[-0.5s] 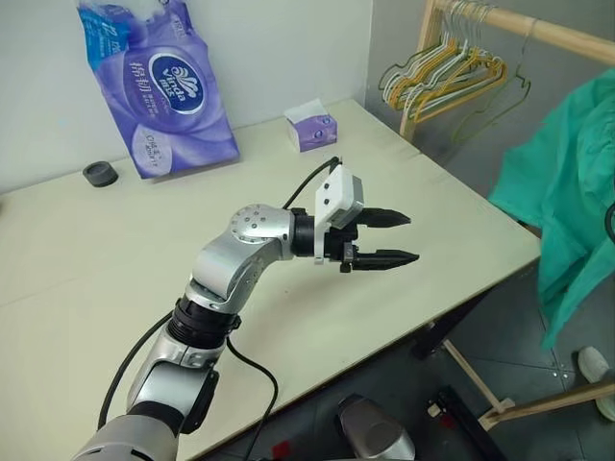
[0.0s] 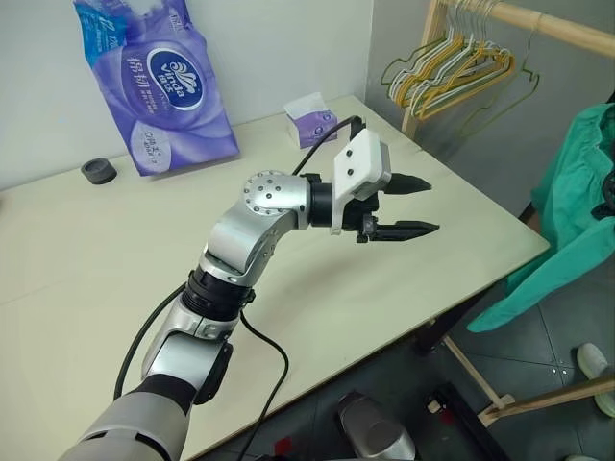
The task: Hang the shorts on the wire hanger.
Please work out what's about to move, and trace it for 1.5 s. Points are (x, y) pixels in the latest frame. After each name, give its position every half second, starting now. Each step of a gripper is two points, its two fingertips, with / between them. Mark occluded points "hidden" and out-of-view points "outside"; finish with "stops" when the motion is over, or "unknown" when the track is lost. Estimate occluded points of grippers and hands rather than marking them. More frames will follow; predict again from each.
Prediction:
teal green shorts: (567, 219) (557, 207) (563, 223) (540, 225)
left gripper: (431, 186)/(440, 227) (430, 195)/(436, 231) (433, 199)/(436, 237) (422, 199)/(427, 235)
right gripper: (592, 211)/(598, 216) (586, 204)/(590, 210) (575, 181)/(578, 188) (588, 123)/(592, 132)

